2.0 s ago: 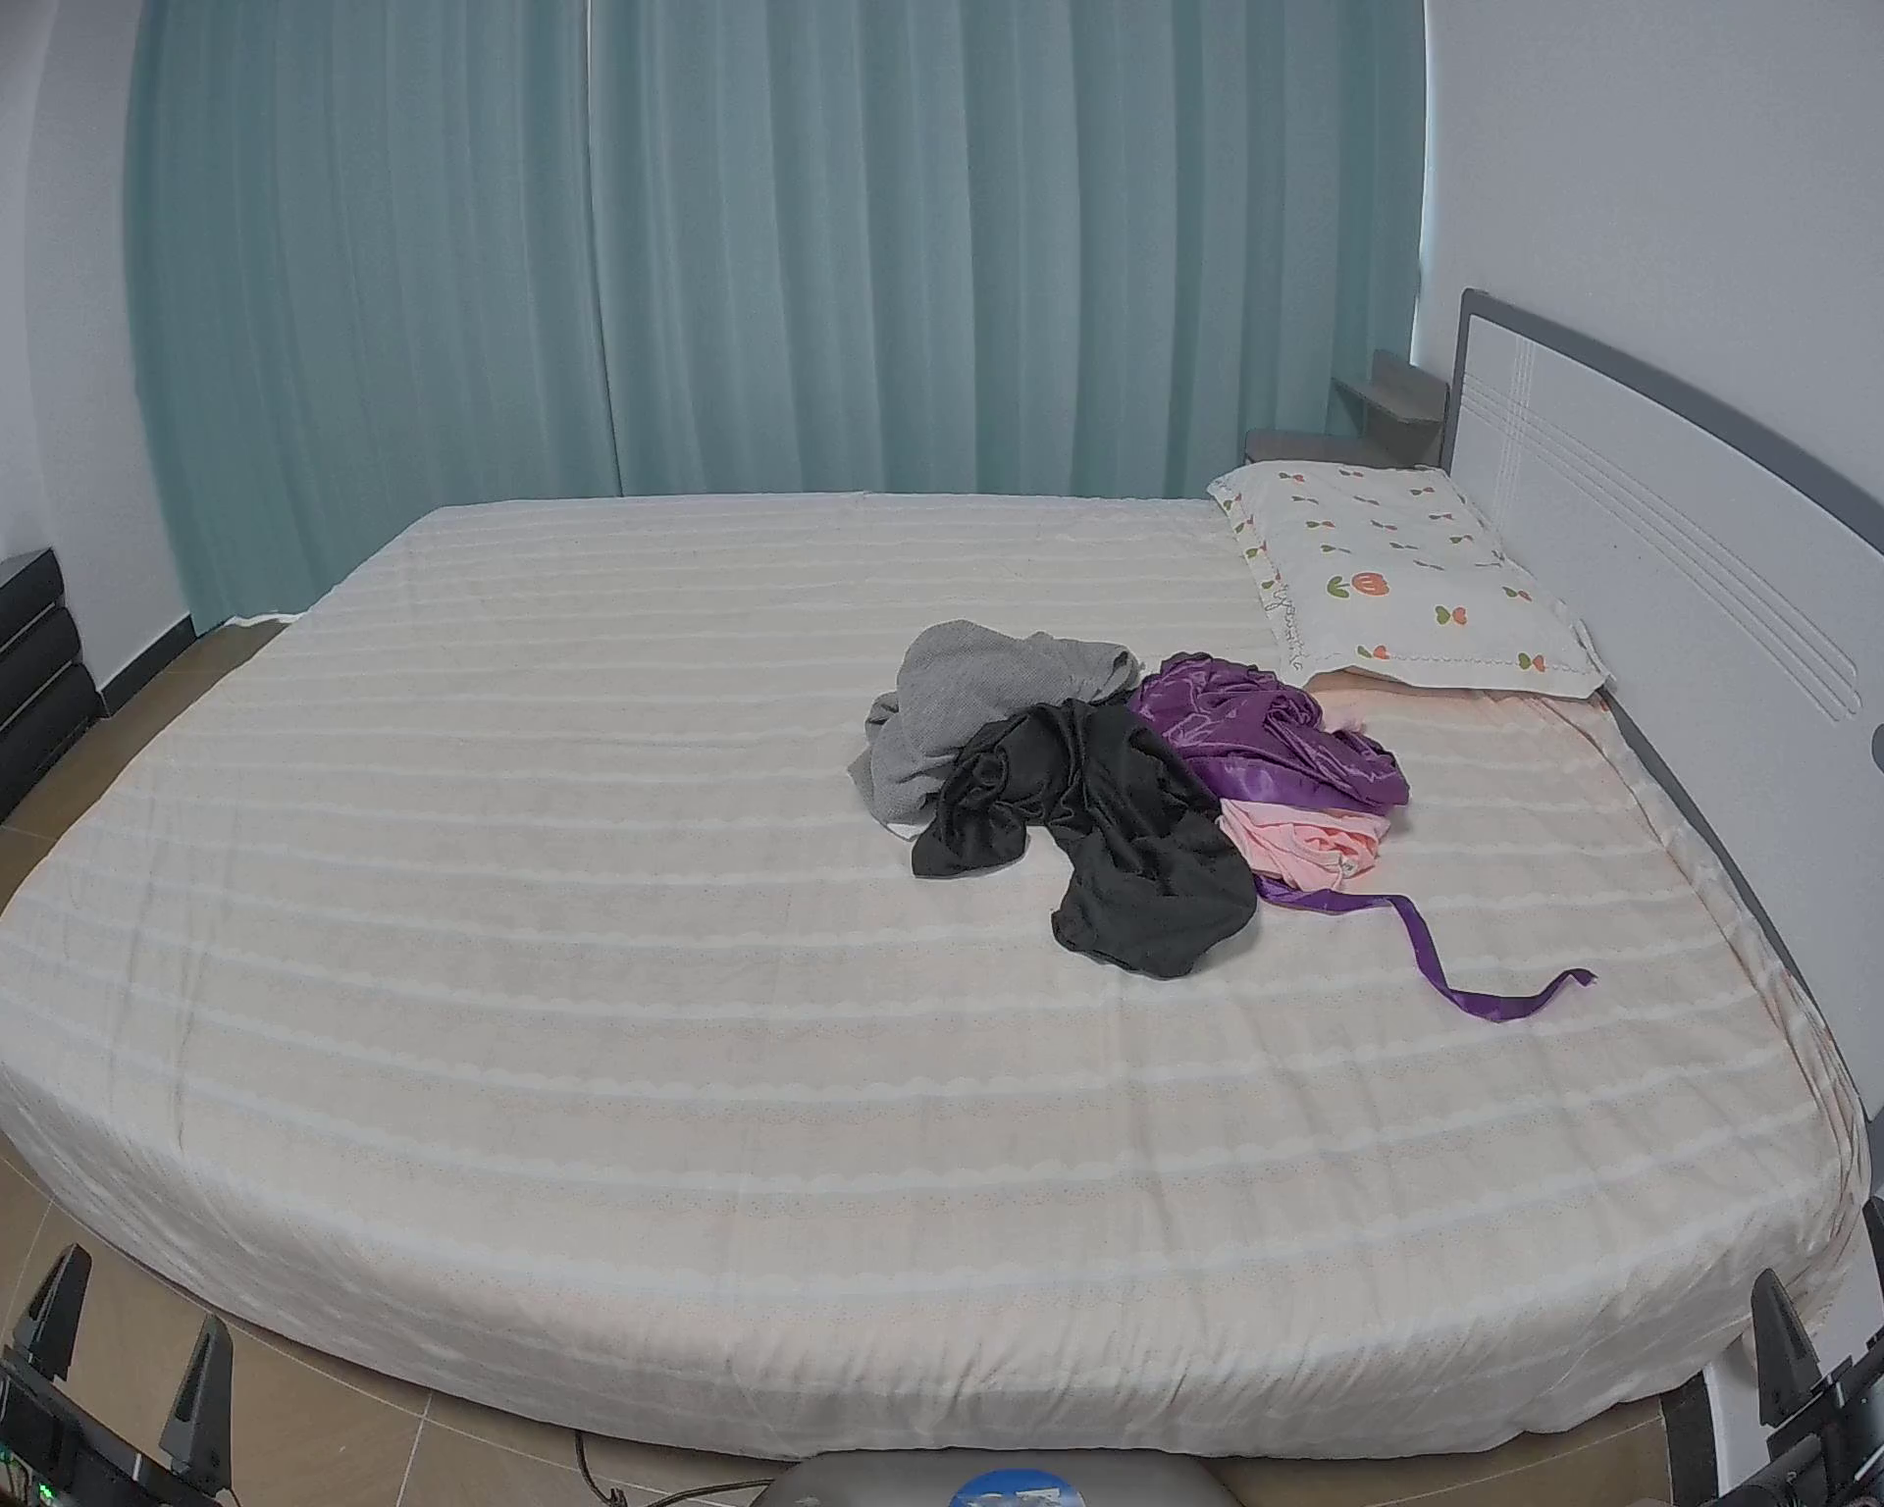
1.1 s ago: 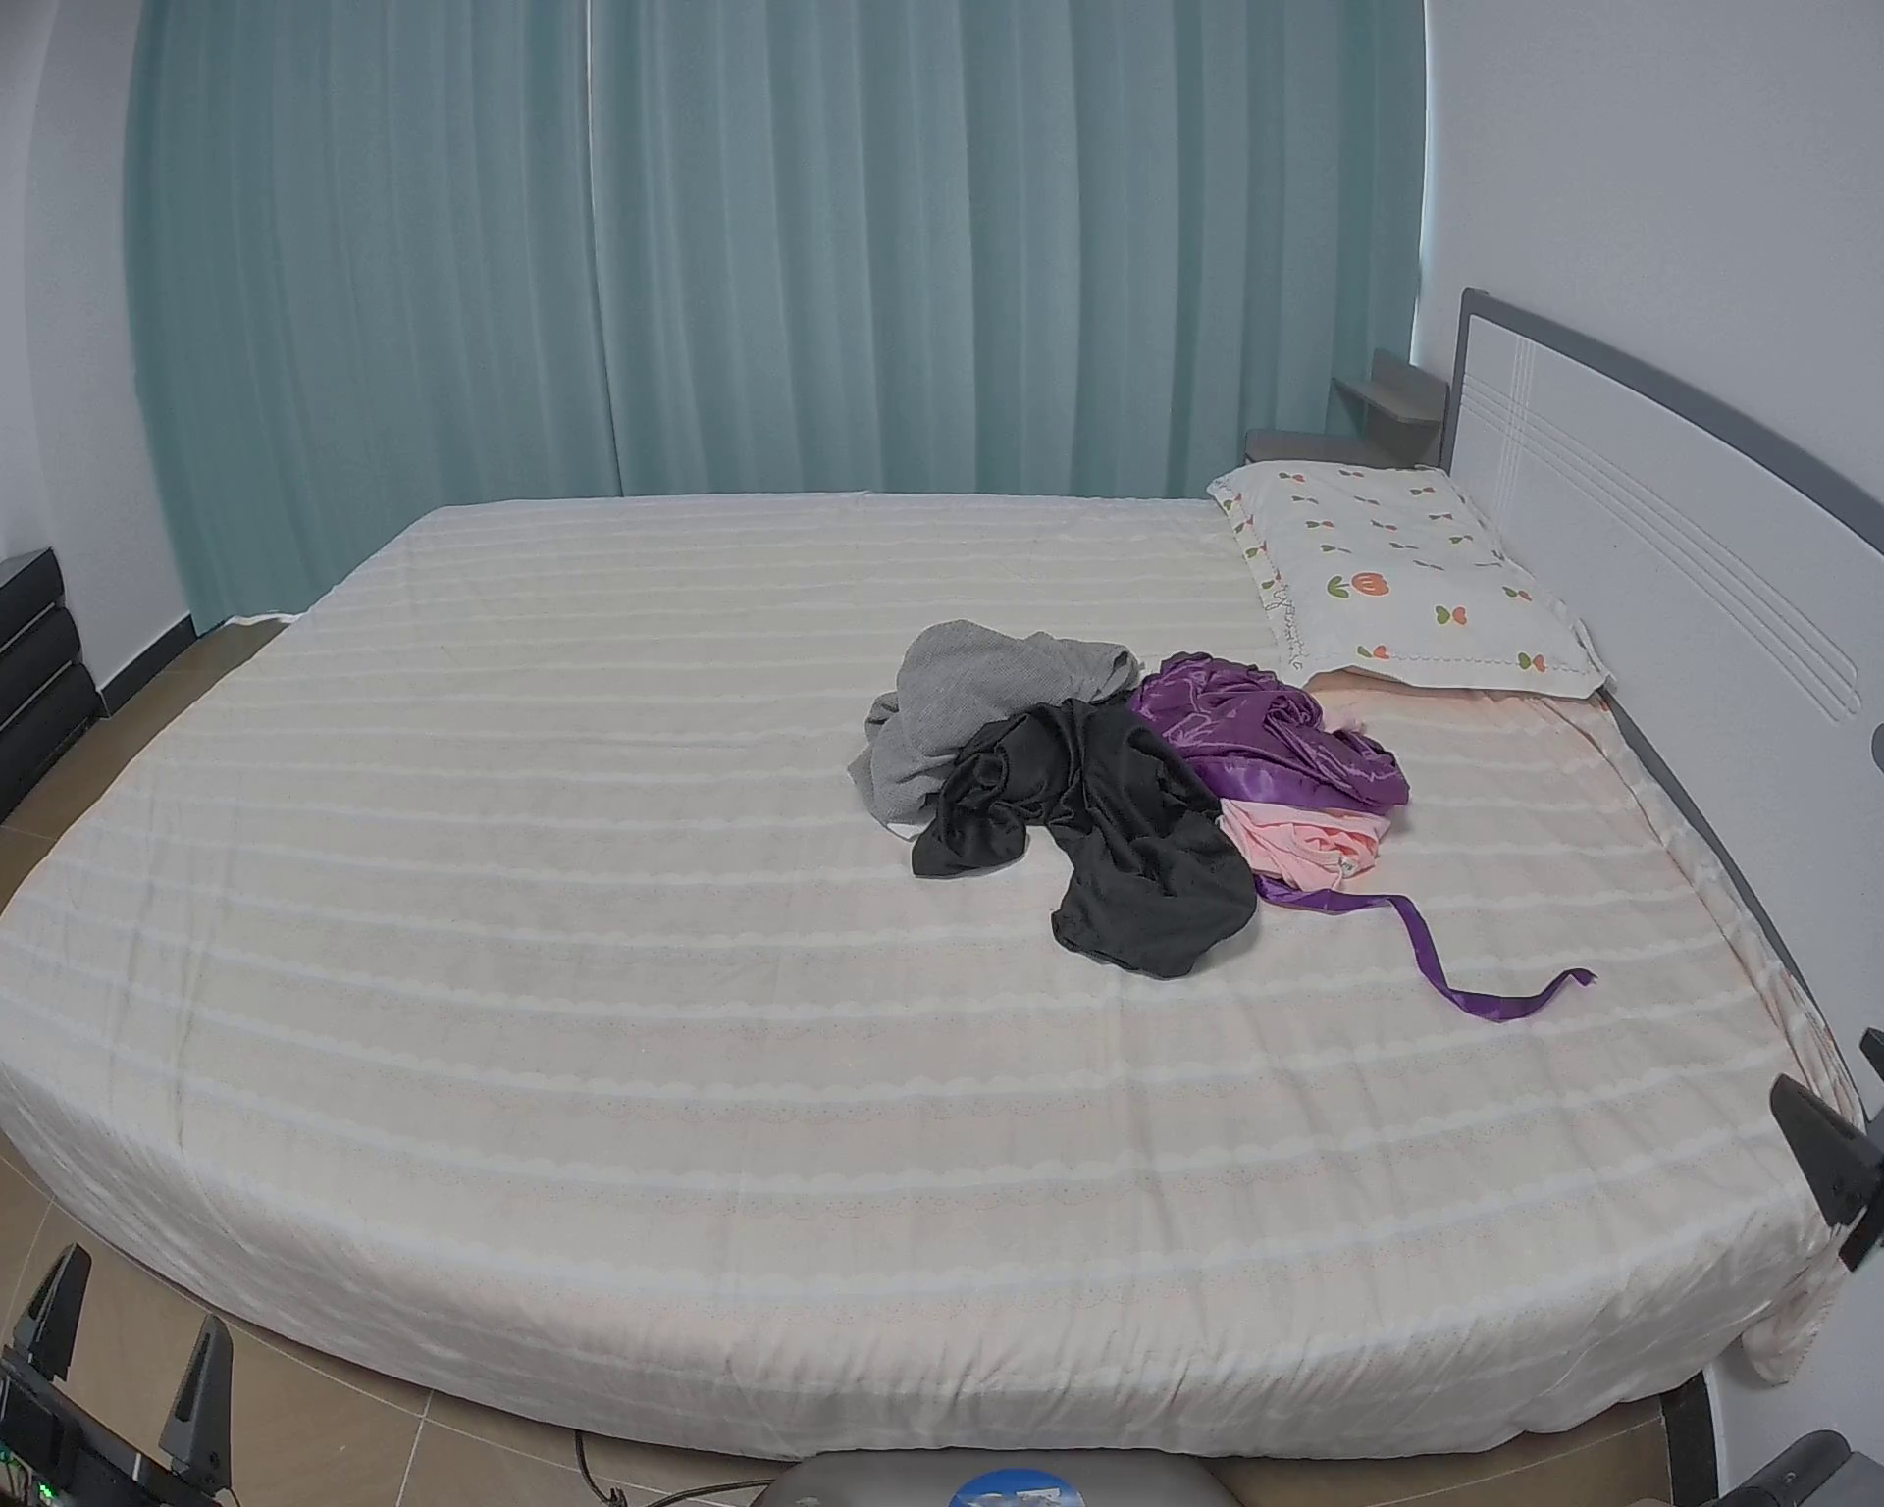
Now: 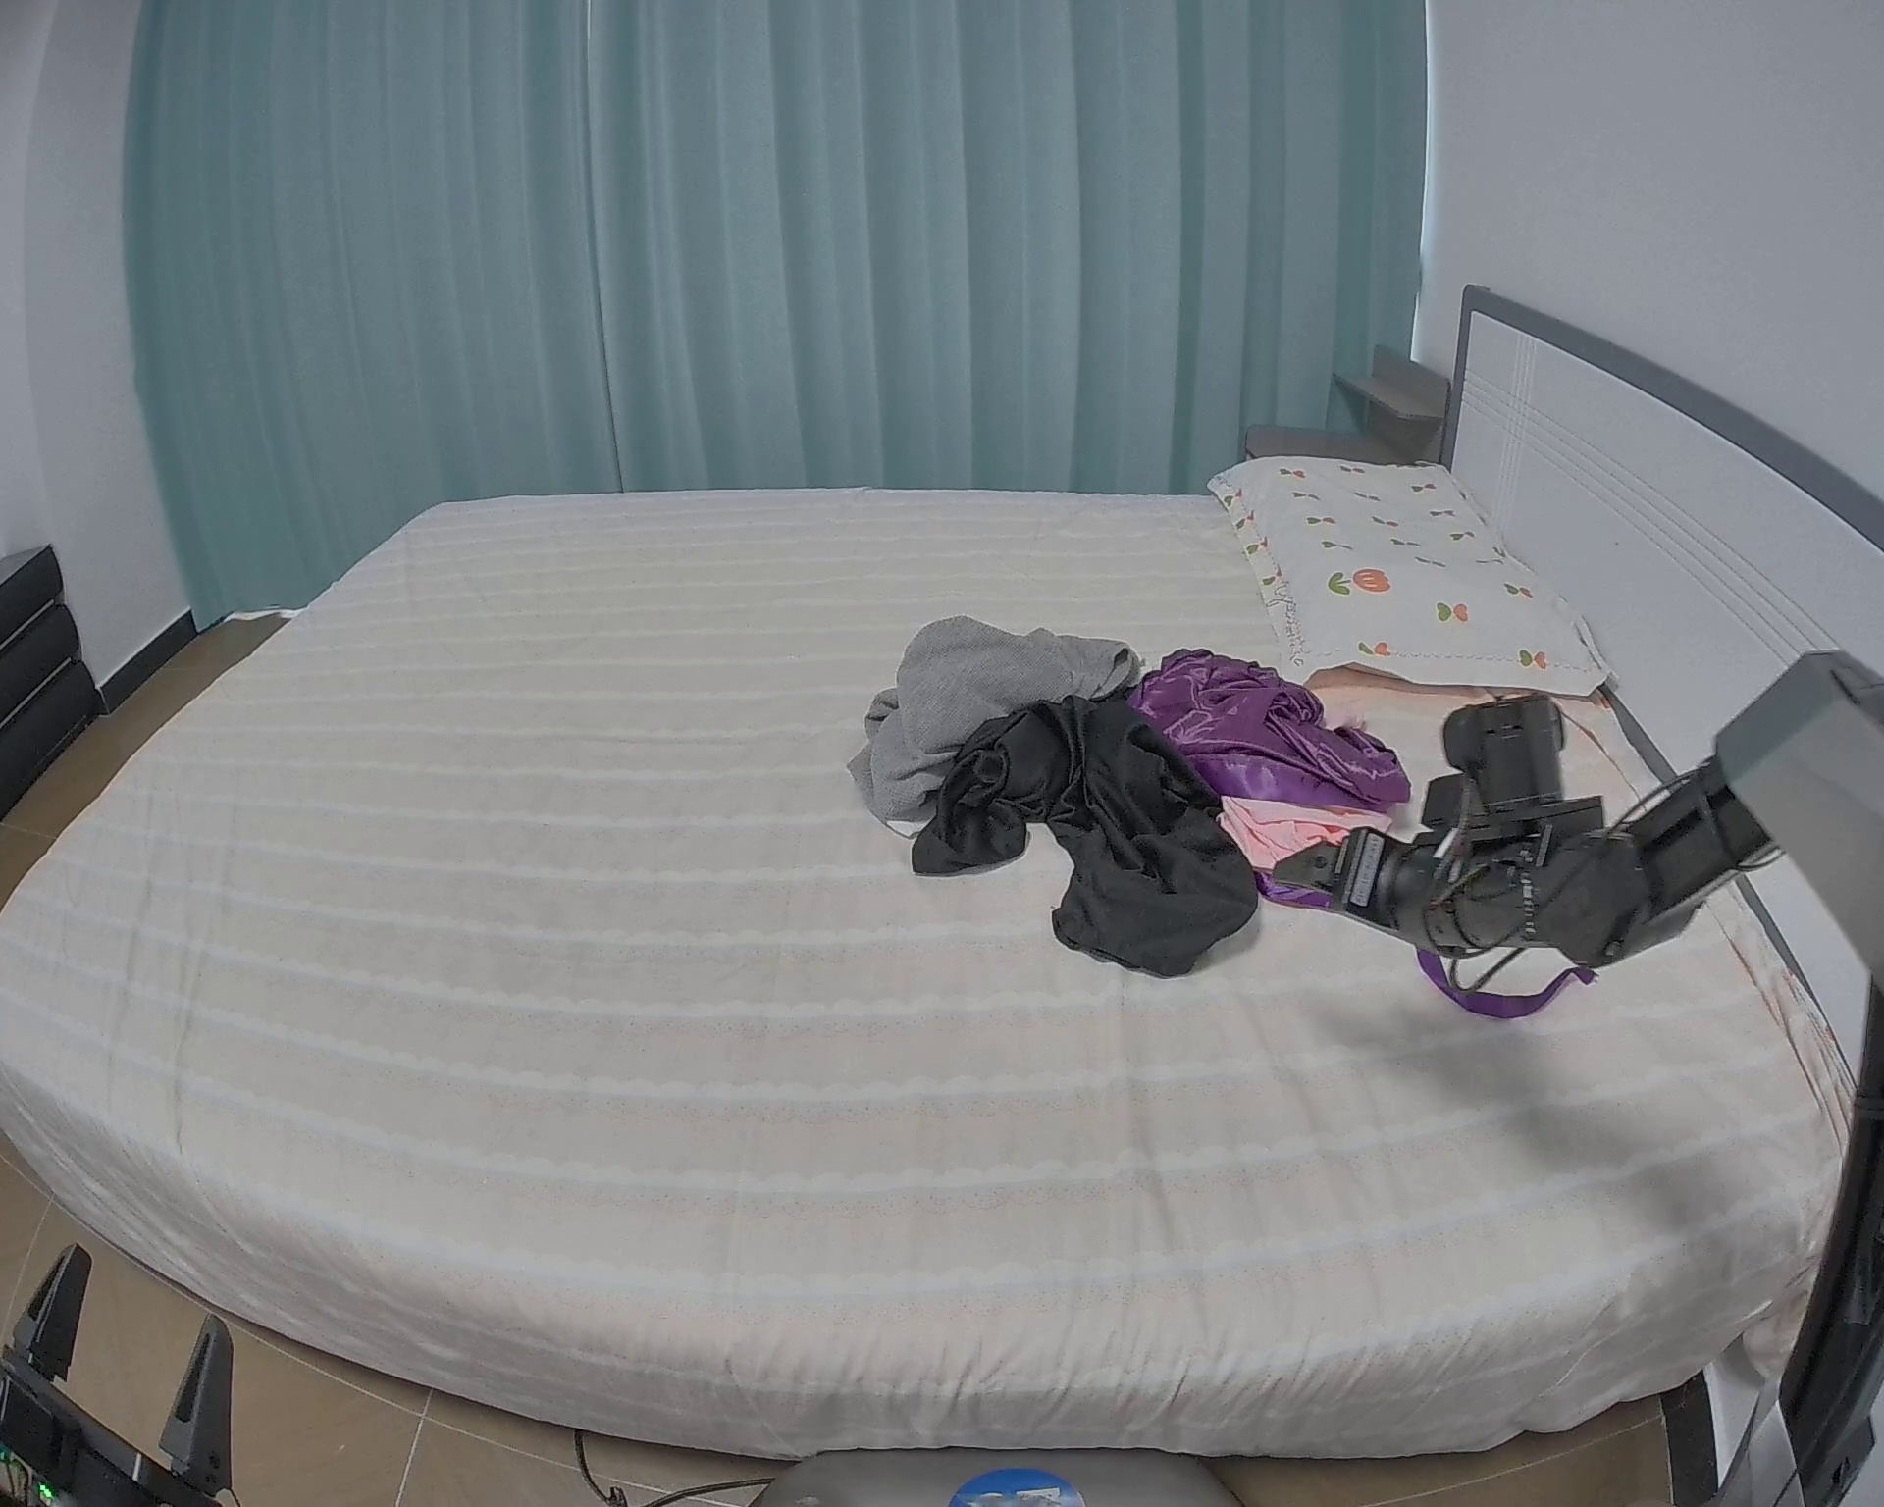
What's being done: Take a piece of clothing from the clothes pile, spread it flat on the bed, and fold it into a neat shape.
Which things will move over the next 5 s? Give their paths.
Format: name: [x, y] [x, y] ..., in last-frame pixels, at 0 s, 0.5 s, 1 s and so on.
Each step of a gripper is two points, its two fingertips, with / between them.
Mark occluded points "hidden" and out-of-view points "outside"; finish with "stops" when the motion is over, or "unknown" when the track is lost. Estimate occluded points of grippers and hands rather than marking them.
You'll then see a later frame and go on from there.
black T-shirt: [1101, 821] [1101, 821] [1102, 821] [1104, 821] [1116, 839] [1139, 871] [1185, 928] [1211, 966] [1203, 971] [1208, 969] [1226, 957]
robot's left gripper: [88, 1253]/[219, 1323] [88, 1253]/[219, 1323] [88, 1253]/[219, 1323] [88, 1253]/[219, 1322] [88, 1253]/[219, 1323] [89, 1253]/[219, 1323] [90, 1252]/[225, 1328] [85, 1243]/[212, 1319] [147, 1176]/[258, 1256] [372, 1145]/[498, 1198] [647, 1135]/[786, 1164]
robot's right gripper: [1278, 883]/[1381, 926] [1145, 905]/[1240, 955] [1158, 931]/[1192, 950] [1180, 940]/[1186, 944] [1213, 970]/[1219, 974] [1292, 927]/[1298, 933] [1392, 903]/[1396, 908] [1410, 874]/[1412, 880] [1389, 880]/[1392, 886] [1405, 857]/[1408, 863] [1423, 812]/[1426, 819]

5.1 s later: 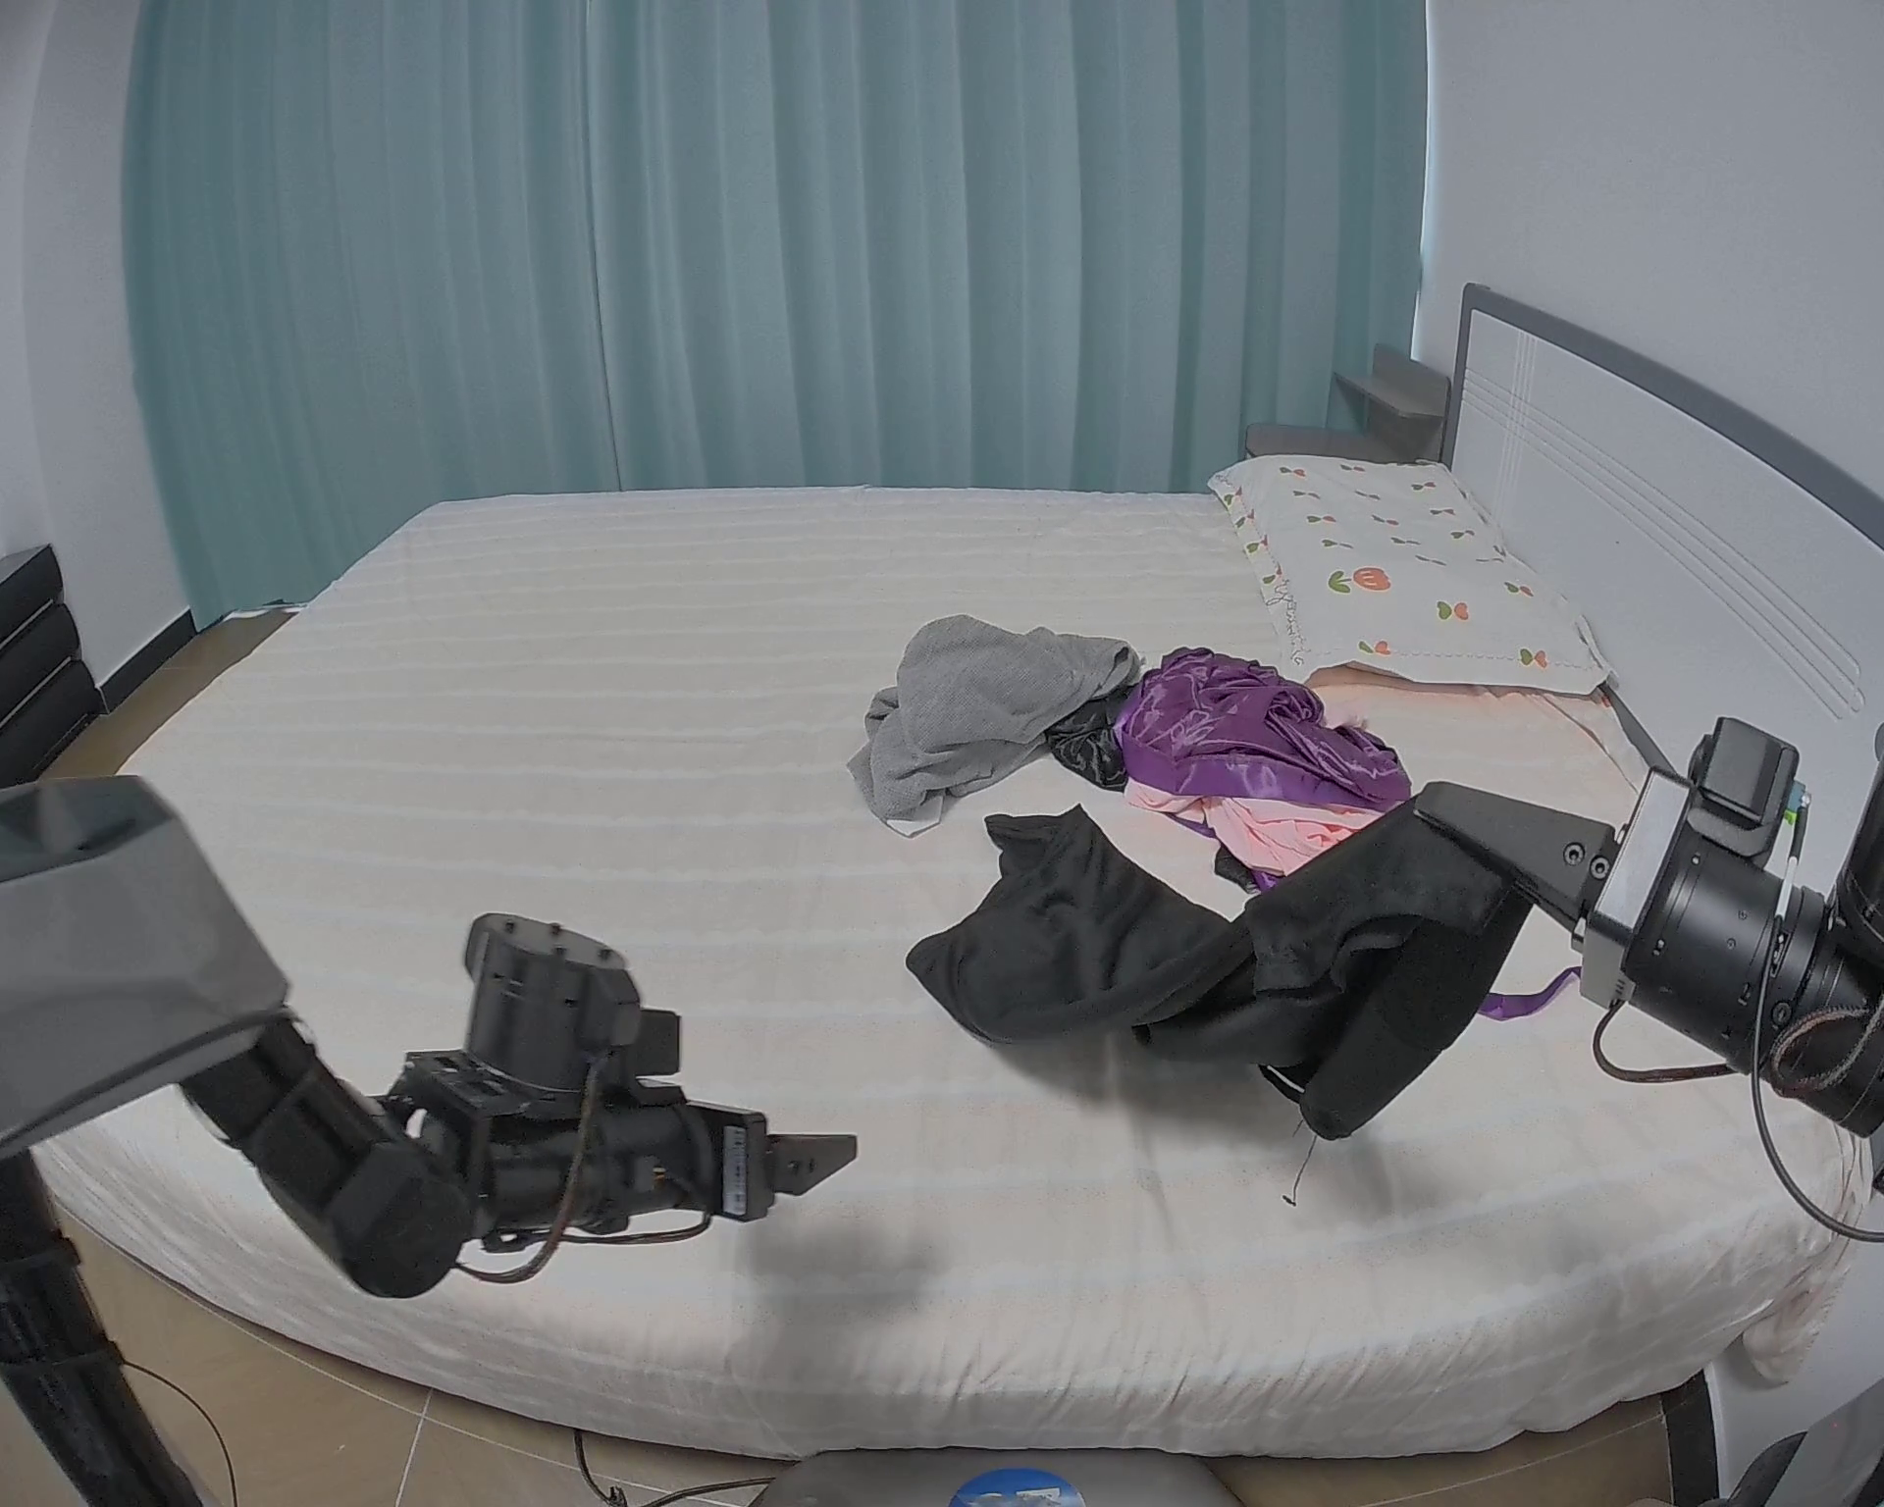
black T-shirt: [1230, 954] [1251, 930] [1251, 924] [1256, 927] [1248, 948] [1183, 983] [1106, 1020] [1053, 1041] [1037, 1039] [1036, 1032] [1056, 1030]
robot's left gripper: [704, 1121]/[844, 1145] [851, 1078]/[982, 1096] [899, 1023]/[1024, 1033] [971, 1001]/[978, 1002] [886, 955]/[894, 954] [751, 729]/[760, 725] [723, 843]/[731, 838] [734, 1031]/[741, 1026] [725, 1052]/[732, 1047] [709, 1030]/[716, 1025] [702, 1006]/[709, 1001]
robot's right gripper: [1428, 802]/[1431, 809] [1438, 747]/[1441, 754] [1436, 734]/[1438, 741] [1428, 740]/[1431, 747] [1447, 744]/[1450, 751] [1463, 477]/[1467, 485] [1390, 702]/[1394, 709] [1324, 877]/[1329, 884] [1312, 919]/[1316, 925] [1318, 914]/[1323, 920] [1334, 895]/[1340, 901]

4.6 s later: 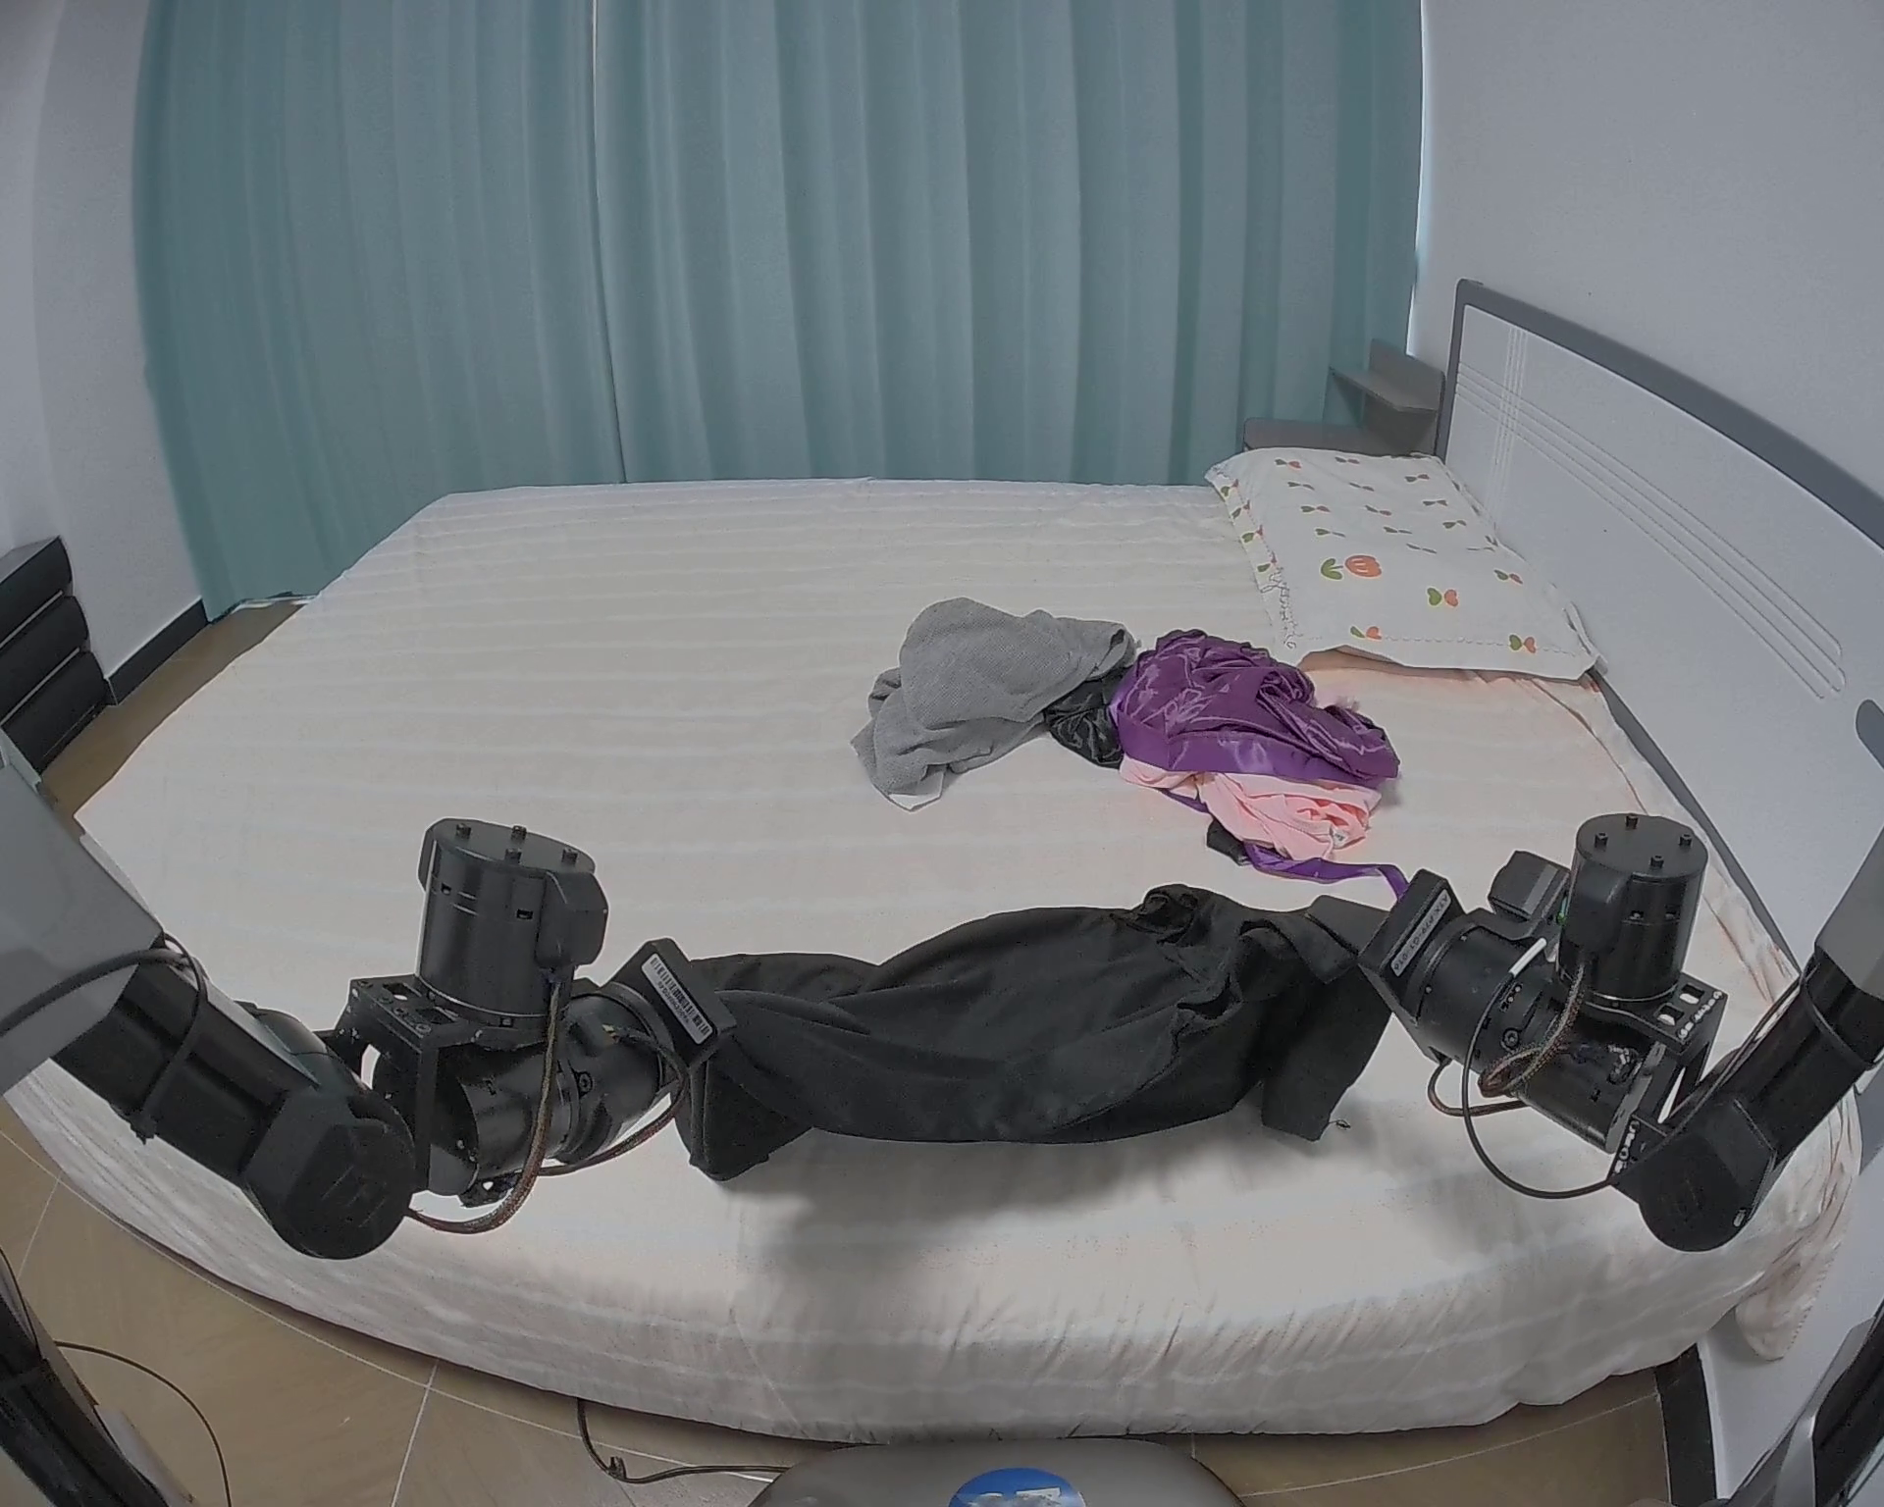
black T-shirt: [1036, 1030] [1060, 1030] [1085, 1030] [1104, 1031] [1104, 1038] [1108, 1047] [1130, 1041] [1142, 1026] [1113, 974] [1083, 923] [1064, 992]
robot's left gripper: [708, 1025]/[714, 1020] [699, 1000]/[706, 994] [686, 978]/[692, 972] [674, 959]/[680, 952] [670, 954]/[676, 948] [668, 964]/[674, 957] [673, 1012]/[679, 1006] [613, 948]/[619, 941] [599, 639]/[605, 630] [682, 651]/[688, 644] [744, 776]/[750, 771]
robot's right gripper: [1319, 911]/[1324, 917] [1337, 892]/[1343, 897] [1346, 847]/[1351, 853] [1345, 853]/[1351, 859] [1346, 859]/[1351, 865] [1375, 877]/[1380, 883] [1445, 910]/[1450, 916] [1580, 759]/[1582, 766] [1611, 434]/[1614, 444] [1451, 469]/[1456, 476] [1342, 650]/[1348, 655]

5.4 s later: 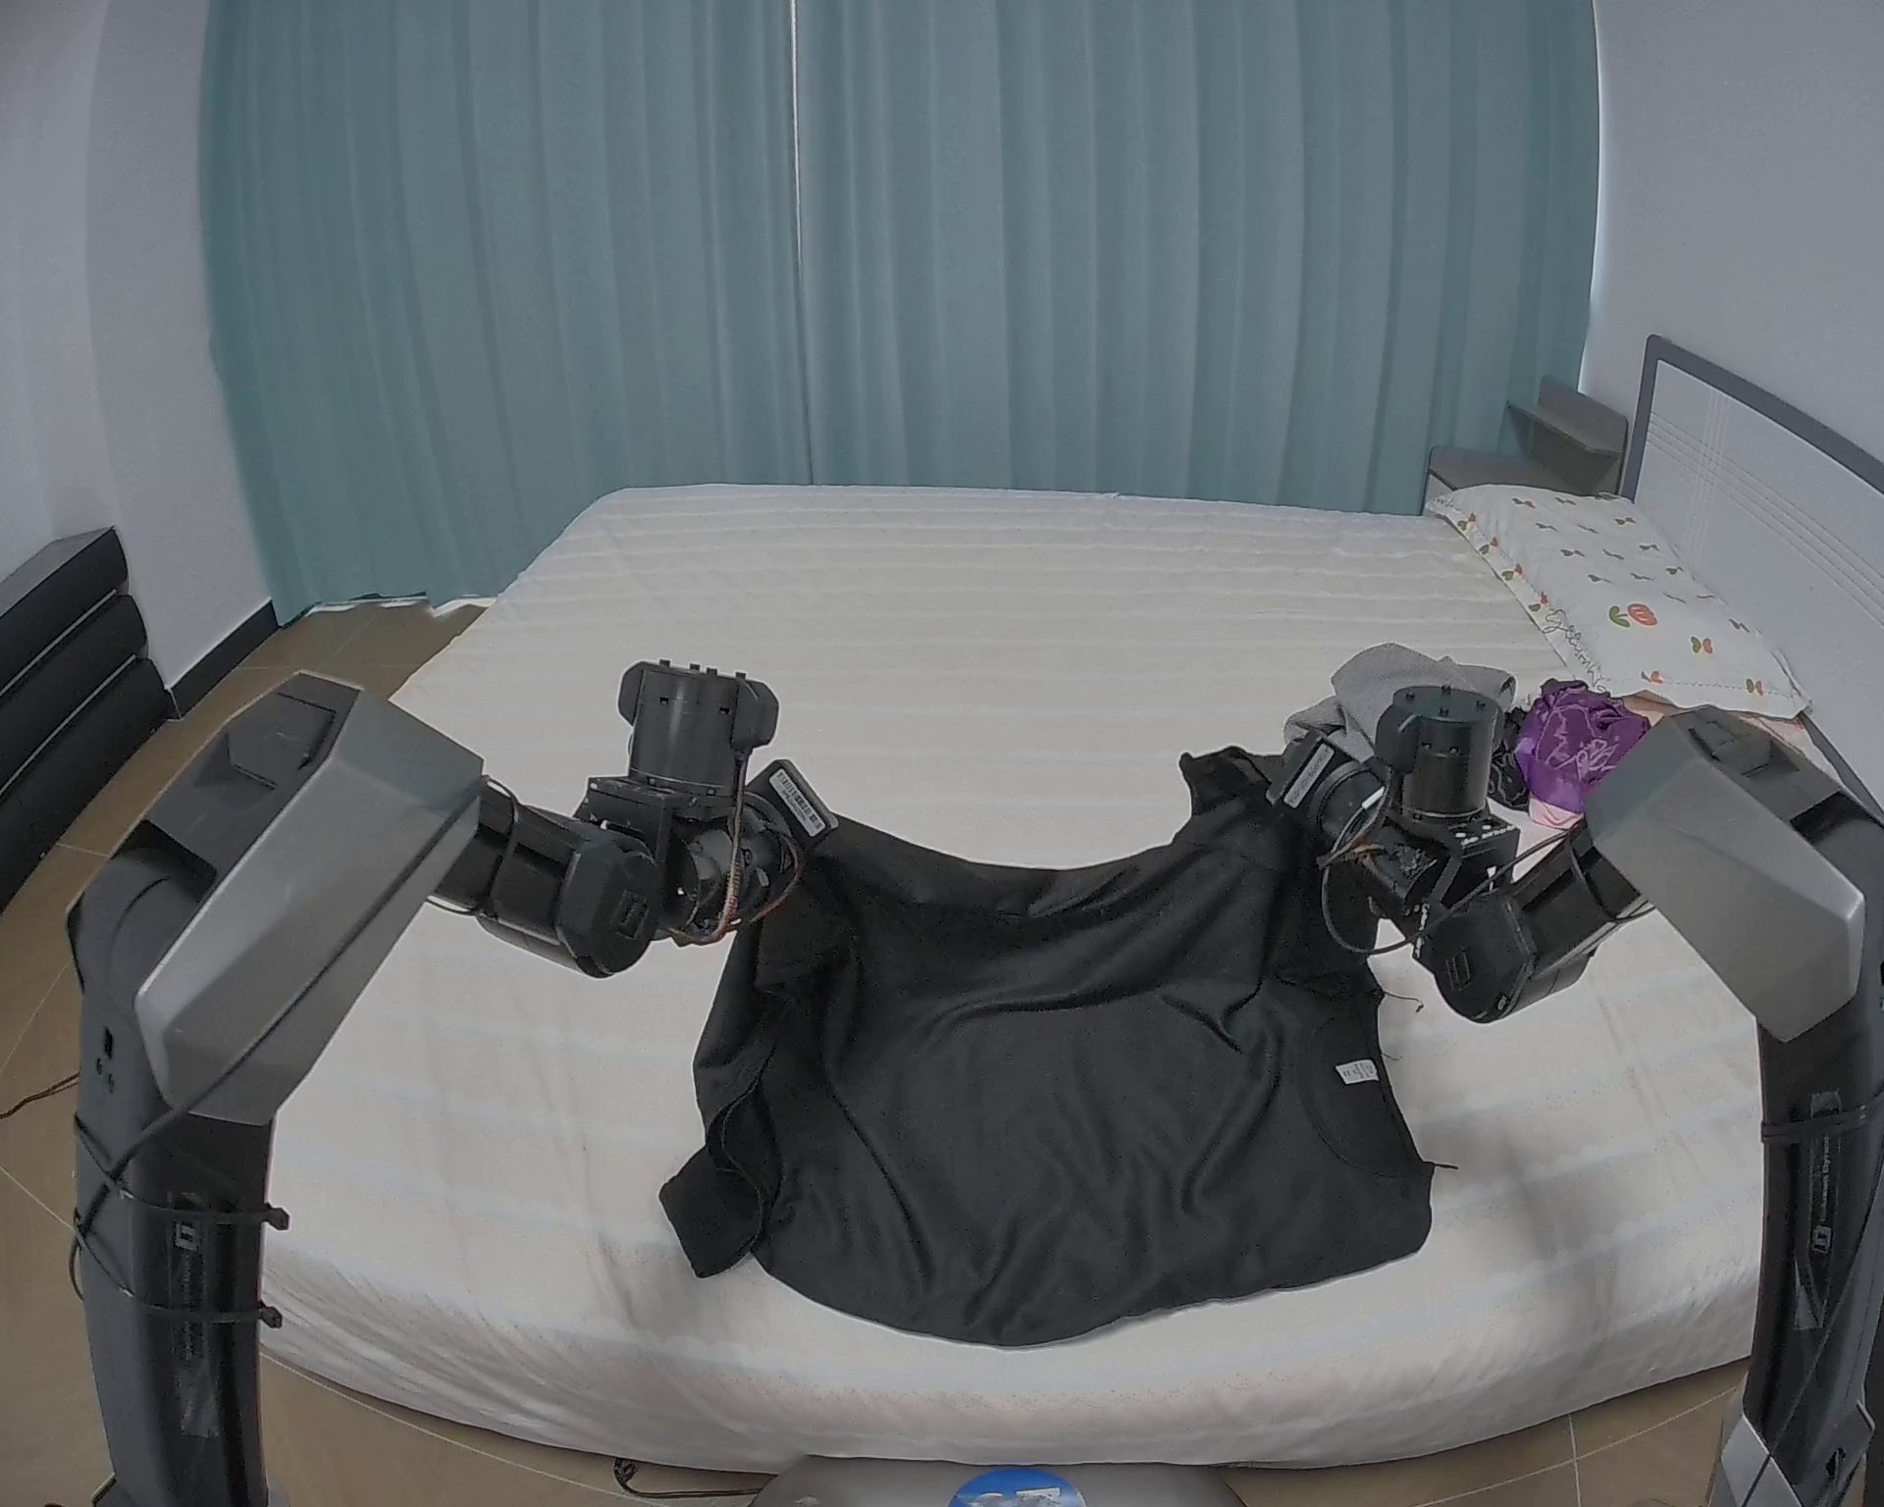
black T-shirt: [1051, 1071] [1057, 1095] [1051, 1107] [1051, 1107] [1001, 1111] [986, 1116] [986, 1118] [982, 1117] [977, 1116] stops
robot's left gripper: [773, 849]/[798, 828] [680, 892]/[755, 793] [650, 994]/[728, 895] [633, 1073]/[712, 961] [643, 1097]/[725, 981] [598, 1203]/[702, 1117] [600, 1240]/[715, 1171] [616, 1253]/[707, 1202] [568, 1182]/[574, 1178] [453, 1133]/[458, 1129] [425, 1165]/[431, 1161]
robot's right gripper: [1295, 759]/[1319, 775] [1311, 764]/[1386, 840] [1327, 840]/[1401, 918] [1364, 903]/[1431, 991] [1372, 947]/[1438, 1038] [1386, 989]/[1447, 1080] [1379, 1029]/[1442, 1117] [1372, 1038]/[1436, 1124] [1372, 1044]/[1437, 1129] [1342, 1074]/[1418, 1148] [1302, 1129]/[1391, 1188]

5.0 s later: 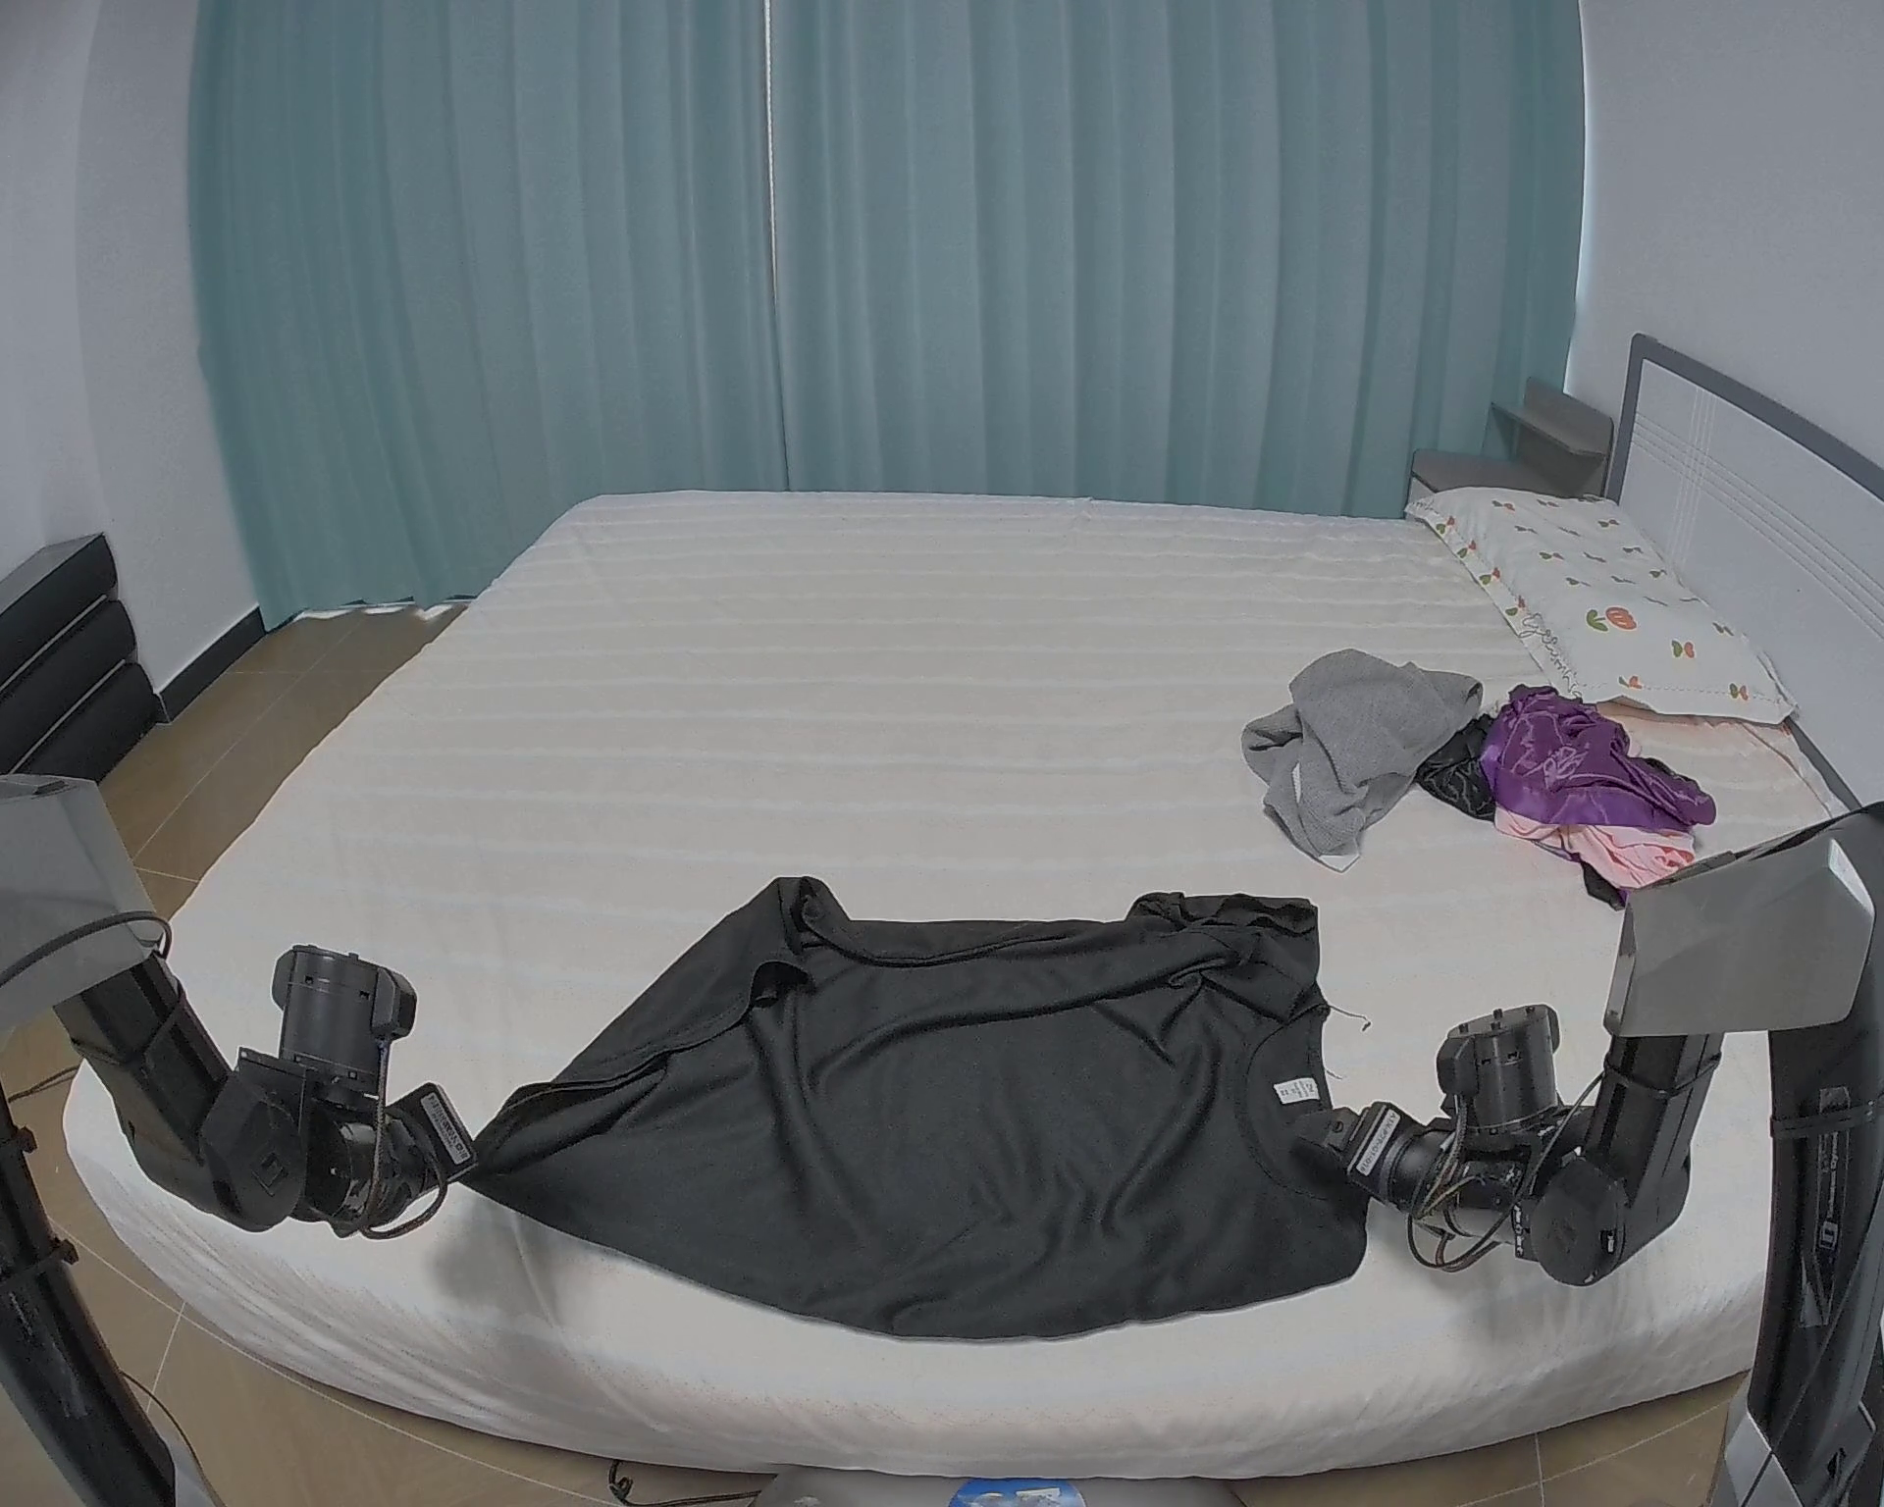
black T-shirt: [966, 1113] [963, 1115] [955, 1096] [947, 1082] [941, 1074] [936, 1068] [936, 1068] [938, 1072] [957, 1097] [993, 1147] [1006, 1184]
robot's left gripper: [425, 1165]/[431, 1161] [423, 1205]/[430, 1202] [429, 1170]/[435, 1167] [438, 1176]/[444, 1173] [443, 1187]/[448, 1184] [444, 1192]/[450, 1189] [449, 1197]/[455, 1194] [449, 1199]/[455, 1196] [450, 1213]/[456, 1210] [451, 1284]/[458, 1283] [465, 1324]/[472, 1323]
robot's right gripper: [1302, 1129]/[1391, 1188] [1310, 1192]/[1389, 1226] [1349, 1092]/[1354, 1095] [1317, 964]/[1321, 968] [1256, 937]/[1332, 994] [1225, 1034]/[1320, 1087] [1159, 1127]/[1264, 1167] [1199, 1132]/[1211, 1136] [1282, 1147]/[1288, 1150] [1413, 1253]/[1419, 1255] [1401, 1323]/[1448, 1325]

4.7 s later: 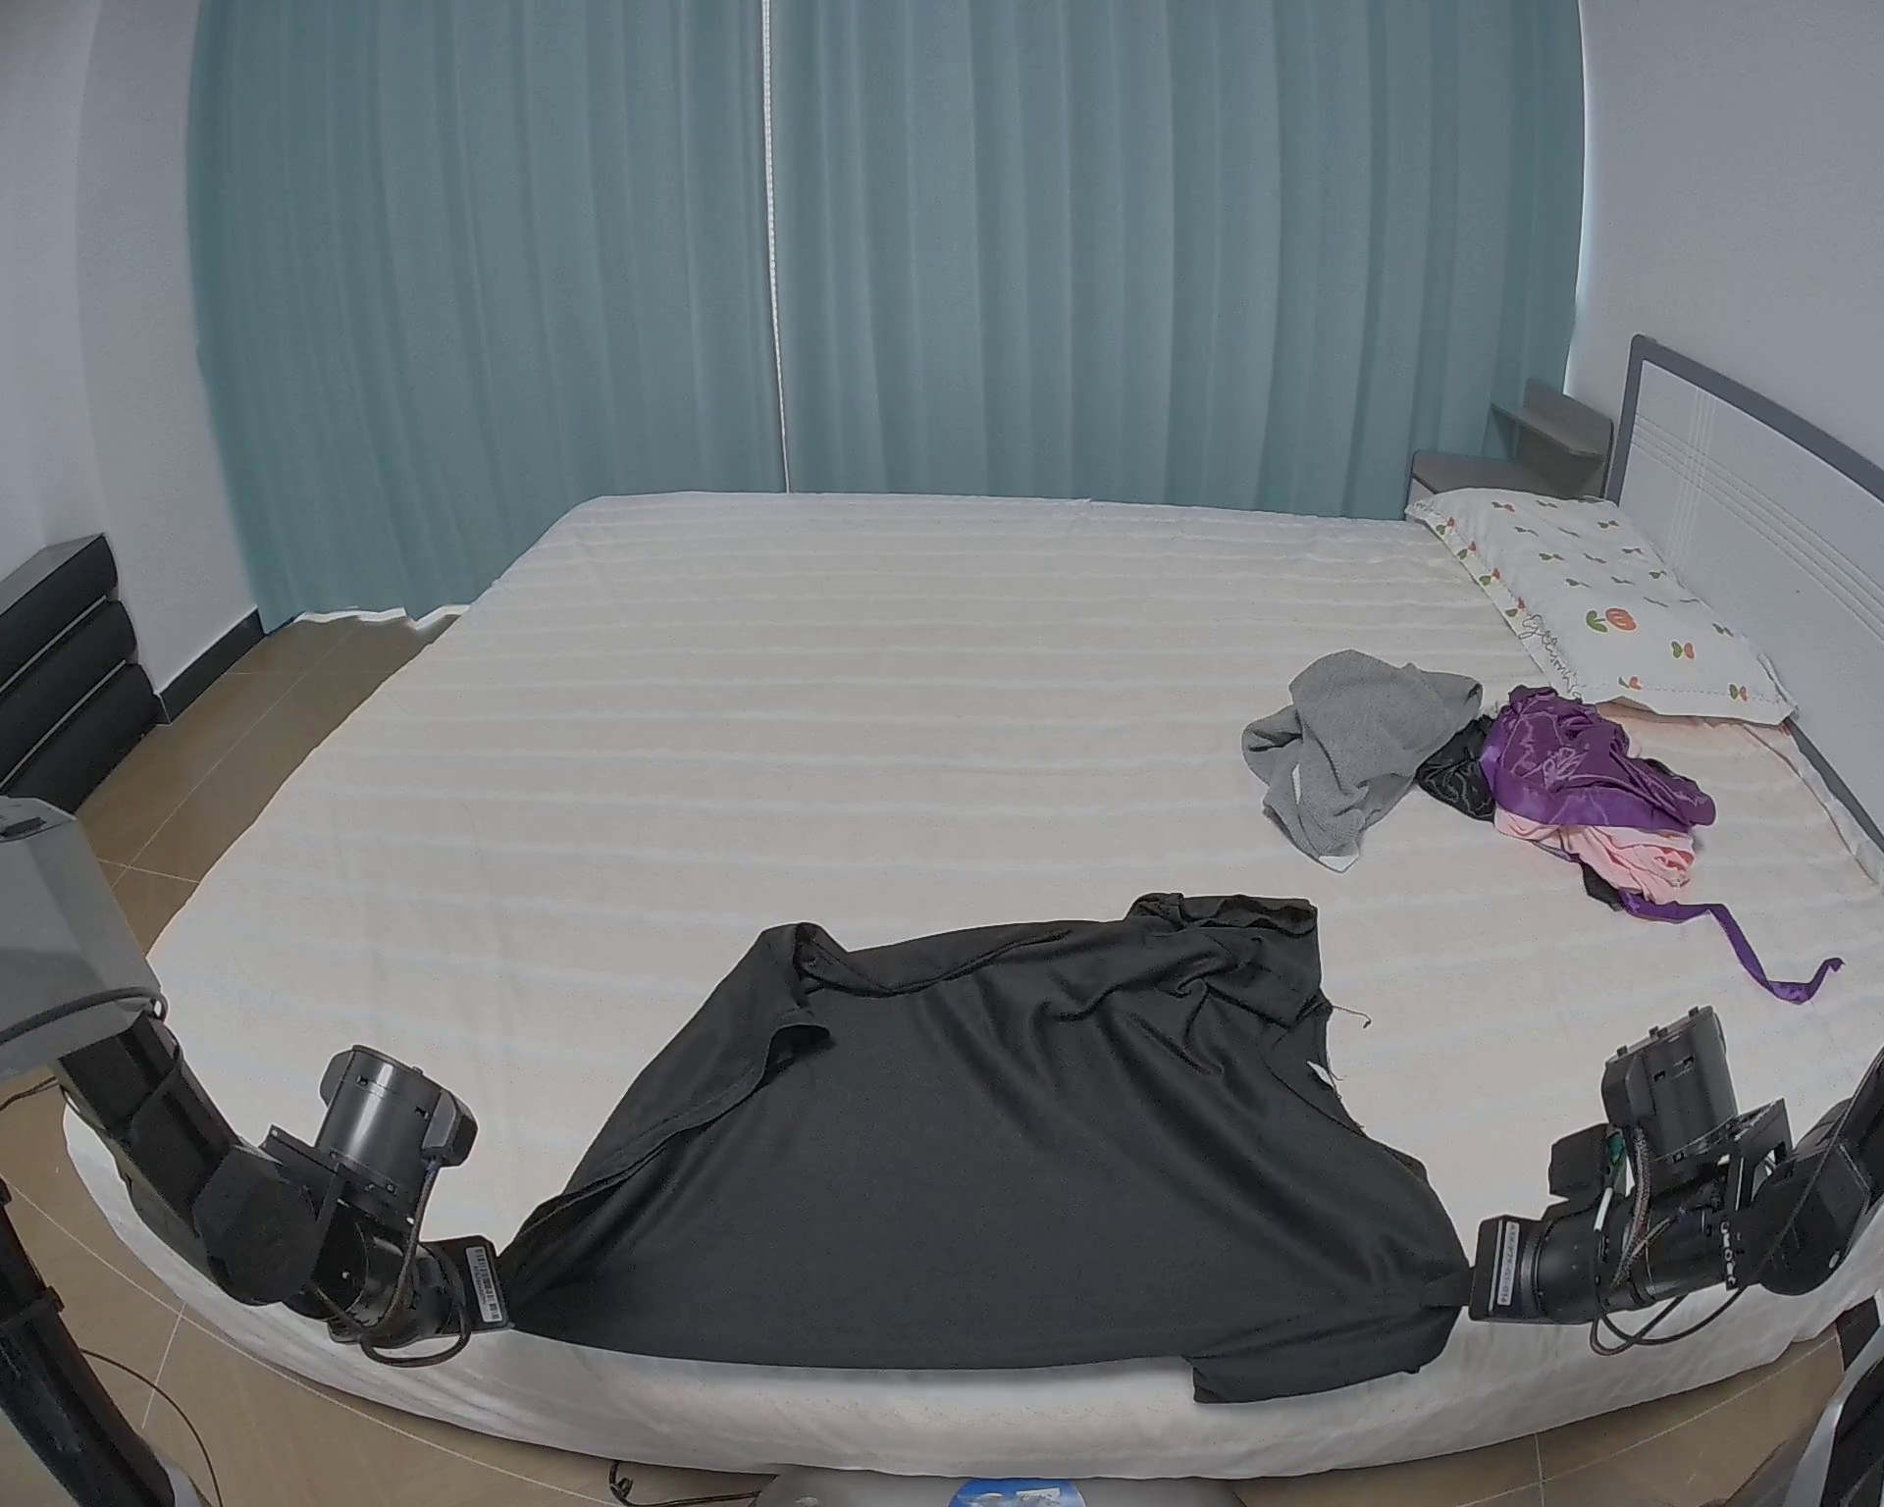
black T-shirt: [1004, 1169] [1007, 1195] [1007, 1195] [1023, 1181] [1025, 1182] [1023, 1180] [1033, 1177] [1066, 1182] stops
robot's left gripper: [451, 1307]/[459, 1306] [484, 1333]/[492, 1333] [485, 1334]/[493, 1334] [488, 1340]/[496, 1339] [445, 1335]/[570, 1323] [461, 1240]/[587, 1188] [468, 1223]/[587, 1156] [471, 1213]/[591, 1144] [493, 1195]/[613, 1125] [614, 1062]/[733, 990] [769, 1012]/[897, 966]
robot's right gripper: [1430, 1293]/[1437, 1294] [1345, 1302]/[1454, 1310] [1322, 1231]/[1423, 1248] [1427, 1213]/[1433, 1214] [1359, 1174]/[1456, 1207] [1365, 1091]/[1444, 1161] [1364, 1095]/[1438, 1171] [1366, 1099]/[1439, 1178] [1364, 1103]/[1437, 1181] [1353, 1106]/[1428, 1183] [1334, 1108]/[1410, 1181]

